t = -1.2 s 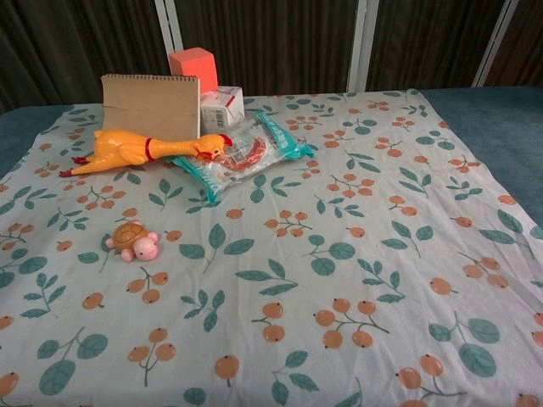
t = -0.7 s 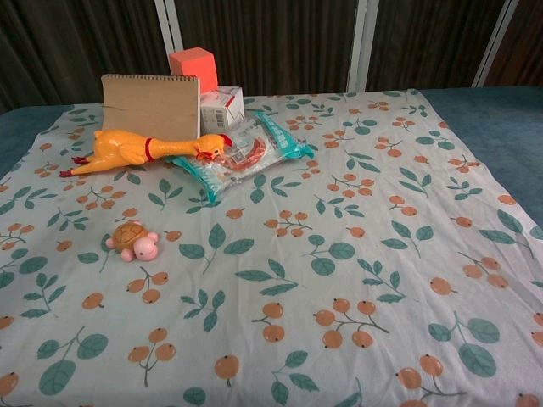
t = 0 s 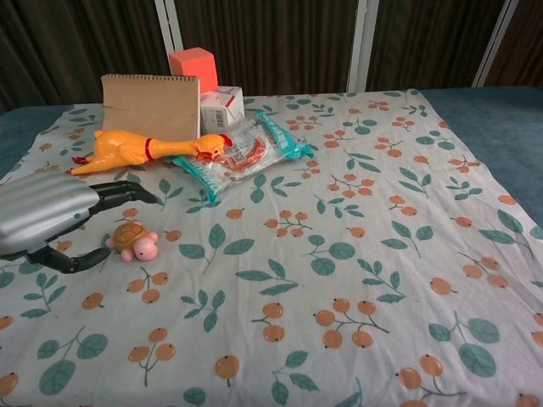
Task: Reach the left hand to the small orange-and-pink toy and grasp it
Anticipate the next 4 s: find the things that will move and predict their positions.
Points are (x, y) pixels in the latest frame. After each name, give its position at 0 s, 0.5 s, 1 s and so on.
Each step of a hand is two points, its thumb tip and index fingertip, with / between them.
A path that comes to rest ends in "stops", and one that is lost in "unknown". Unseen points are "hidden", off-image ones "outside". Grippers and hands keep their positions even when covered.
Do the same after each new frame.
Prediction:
orange-and-pink toy turtle: (132, 241) (132, 241) (132, 246) (136, 234) (137, 242) (139, 242) (139, 242) (142, 244) (156, 242)
left robot hand: (109, 251)/(156, 201) (113, 249)/(144, 221) (122, 248)/(136, 232) (129, 233)/(139, 221) (128, 242)/(146, 226) (126, 243)/(148, 226) (128, 241)/(140, 229) (128, 241)/(144, 227) (106, 231)/(138, 195)

